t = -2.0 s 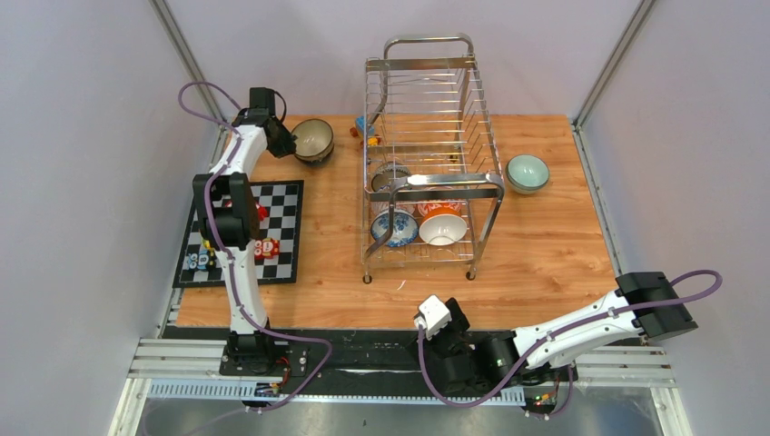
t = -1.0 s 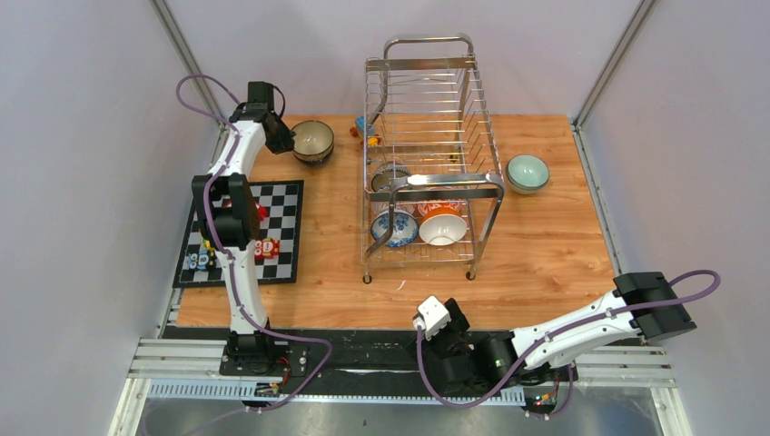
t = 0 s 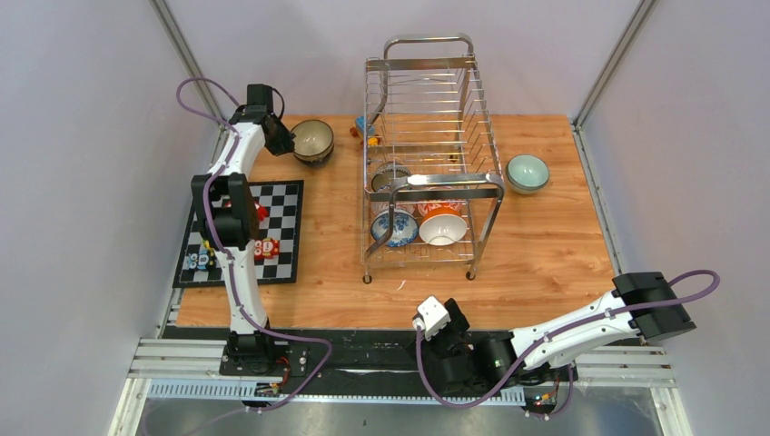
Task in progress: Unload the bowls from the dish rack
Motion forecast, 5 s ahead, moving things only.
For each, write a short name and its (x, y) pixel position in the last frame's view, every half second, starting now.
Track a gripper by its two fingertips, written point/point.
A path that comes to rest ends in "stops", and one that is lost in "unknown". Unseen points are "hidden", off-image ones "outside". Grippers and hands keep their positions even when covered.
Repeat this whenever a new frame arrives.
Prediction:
robot's left gripper: (293, 149)/(293, 149) (293, 149)/(293, 149) (293, 149)/(293, 148) (290, 151)/(298, 144) (273, 137)/(297, 116) (274, 187)/(307, 174) (292, 221)/(321, 216) (324, 224)/(352, 232) (335, 220)/(361, 232) (340, 222)/(364, 236) (358, 232)/(383, 249)
robot's right gripper: (408, 333)/(436, 308) (408, 333)/(436, 308) (408, 333)/(436, 308) (408, 333)/(436, 308) (408, 333)/(436, 308) (410, 328)/(436, 300) (444, 285)/(476, 264) (498, 243)/(537, 242) (482, 245)/(522, 242) (470, 237)/(506, 234) (490, 227)/(522, 233)

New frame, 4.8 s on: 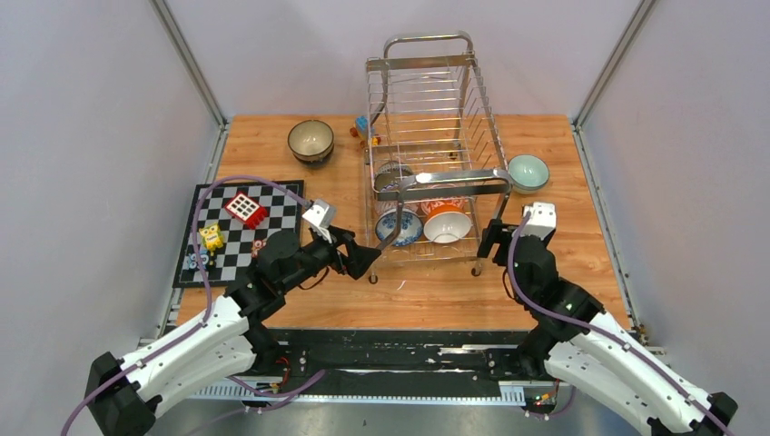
metal dish rack: (433, 159) (442, 155) (444, 154) (444, 154) (444, 154) (445, 154) (449, 157) (458, 165) (464, 171) stops
blue and white floral bowl: (399, 226) (412, 225) (415, 225) (415, 225) (415, 225) (416, 225) (421, 228) (434, 238) (444, 246) stops
blue zigzag bowl: (397, 206) (406, 205) (409, 205) (409, 205) (409, 205) (410, 205) (413, 208) (422, 217) (430, 225) stops
dark bowl with patterned band: (396, 181) (401, 181) (403, 181) (403, 181) (403, 181) (404, 181) (406, 183) (412, 192) (416, 201) (417, 203) (413, 208)
orange bowl with white interior: (448, 224) (459, 218) (462, 217) (462, 217) (462, 217) (463, 217) (468, 217) (482, 220) (491, 225) stops
red and white patterned bowl: (443, 201) (451, 196) (454, 195) (454, 195) (454, 195) (454, 195) (458, 196) (467, 200) (472, 205) stops
robot's left gripper: (356, 234)/(380, 250) (355, 226)/(381, 243) (336, 228)/(365, 242) (328, 232)/(359, 242) (321, 233)/(352, 241) (314, 235)/(345, 241) (318, 232)/(351, 240) (338, 201)/(372, 212) (351, 166)/(381, 174) (362, 144)/(389, 152) (380, 149)/(387, 152)
robot's right gripper: (486, 229)/(519, 233) (506, 219)/(538, 230) (483, 246)/(513, 243) (447, 271)/(469, 256) (395, 259)/(426, 243) (397, 233)/(412, 230) (416, 236)/(420, 235) (439, 250)/(443, 249) (452, 260)/(455, 259) (454, 262)/(457, 261) (458, 265)/(461, 264)

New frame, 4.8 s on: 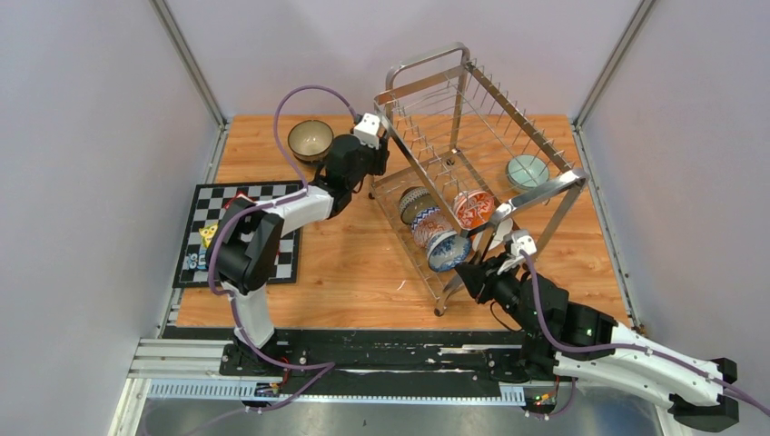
metal dish rack: (468, 173) (449, 176) (430, 179) (419, 180) (415, 178) (420, 172) stops
blue and white floral bowl: (448, 251) (437, 253) (427, 254) (426, 252) (434, 245) (445, 235) (445, 228) stops
blue zigzag bowl: (432, 229) (419, 233) (406, 237) (403, 238) (407, 236) (416, 231) (416, 226) stops
dark bowl with patterned band: (419, 206) (402, 213) (385, 220) (378, 225) (379, 227) (387, 226) stops
orange bowl with white interior: (493, 228) (477, 223) (460, 219) (452, 213) (449, 206) (451, 195) (447, 188) stops
red and white patterned bowl: (474, 208) (456, 206) (437, 203) (427, 201) (422, 199) (423, 191) (419, 186) stops
robot's left gripper: (376, 147)/(389, 152) (376, 151)/(383, 154) (338, 169)/(346, 170) (314, 191)/(322, 191) (323, 203)/(331, 203) (333, 211)/(340, 212) (334, 214)/(341, 214) (338, 211)/(345, 211) (339, 218)/(359, 219) (326, 228)/(359, 232) (306, 243)/(338, 241)
robot's right gripper: (458, 265)/(461, 264) (457, 265)/(460, 263) (447, 263)/(450, 262) (447, 258)/(451, 256) (475, 234)/(481, 235) (490, 218)/(498, 220) (490, 210)/(499, 212) (491, 201)/(502, 204) (477, 228)/(505, 232) (471, 244)/(500, 243) (446, 251)/(466, 246)

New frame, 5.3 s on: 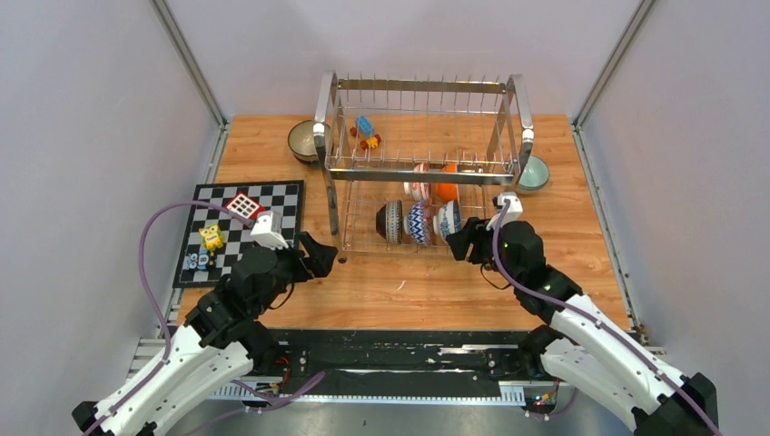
robot's right gripper: (447, 237)/(466, 235) (448, 228)/(462, 226) (446, 236)/(460, 232) (443, 237)/(452, 235) (441, 234)/(444, 233) (438, 234)/(441, 233) (442, 229)/(442, 229) (440, 230)/(440, 230) (439, 237)/(440, 236) (435, 238)/(437, 237) (442, 235)/(443, 235)

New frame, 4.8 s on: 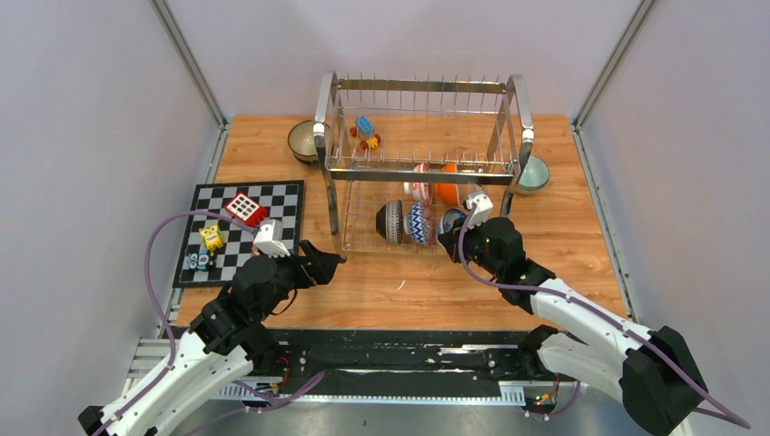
blue and white floral bowl: (454, 225) (449, 228) (425, 250) (419, 278) (419, 296) (415, 311) (409, 325) (407, 327) (404, 329) (391, 329) (379, 312)
robot's left gripper: (311, 258)/(339, 255) (308, 258)/(336, 255) (291, 256)/(319, 247) (293, 266)/(317, 259) (319, 287)/(348, 292) (344, 291)/(375, 307) (363, 296)/(390, 314) (375, 309)/(392, 323) (381, 317)/(386, 321) (374, 314)/(374, 314) (358, 302)/(359, 302)
robot's right gripper: (439, 237)/(439, 237) (440, 233)/(440, 233) (425, 240)/(426, 240) (404, 304)/(405, 303) (410, 323)/(410, 322) (408, 334)/(409, 333) (406, 349)/(406, 348) (403, 352)/(403, 351) (401, 353)/(400, 353) (399, 372)/(399, 332) (400, 326)/(426, 301)

